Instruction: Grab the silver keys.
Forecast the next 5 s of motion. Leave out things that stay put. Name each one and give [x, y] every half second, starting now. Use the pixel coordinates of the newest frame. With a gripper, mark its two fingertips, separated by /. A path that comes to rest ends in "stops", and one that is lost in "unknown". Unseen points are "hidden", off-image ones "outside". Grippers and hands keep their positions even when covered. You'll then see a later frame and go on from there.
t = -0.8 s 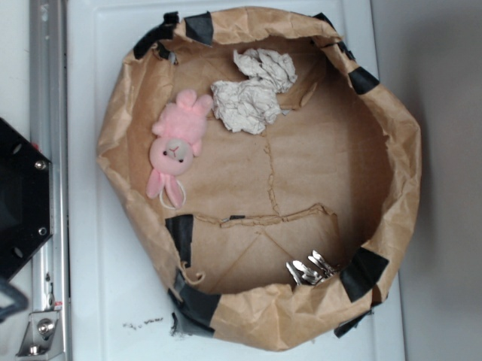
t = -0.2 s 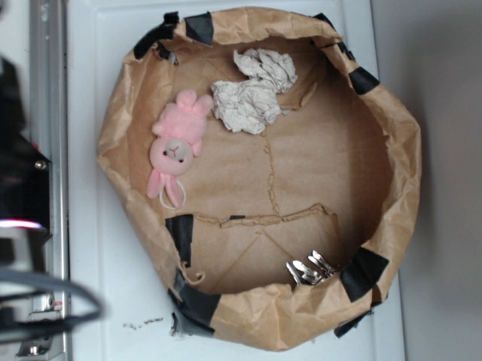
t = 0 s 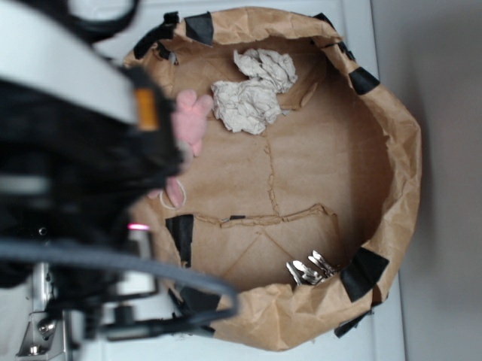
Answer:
robot's right gripper: [115, 168]/[115, 288] [211, 141]/[230, 231] [221, 141]/[259, 206] [234, 152]/[276, 205] [238, 195]/[279, 251] [239, 198]/[279, 254] [272, 211]/[315, 264] [286, 250]/[326, 307] [290, 258]/[324, 313] [293, 272]/[322, 330] [305, 276]/[330, 328]

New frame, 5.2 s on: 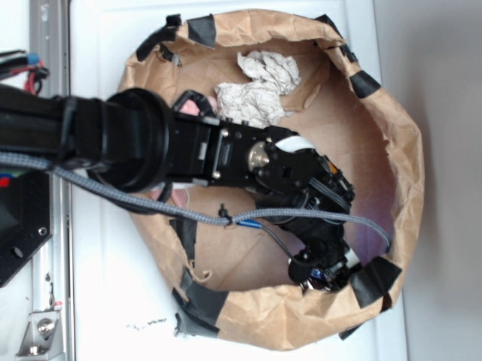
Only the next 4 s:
silver keys: [316, 275] [313, 266] [314, 263] [317, 269] [319, 271] hidden hidden hidden hidden
robot's right gripper: [304, 279]/[323, 321] [289, 288]/[298, 311] [274, 296]/[284, 327] [285, 307]/[303, 359] [289, 308]/outside [310, 317]/[320, 343] [303, 319]/[309, 336] [274, 248]/[286, 265] [259, 208]/[274, 224]

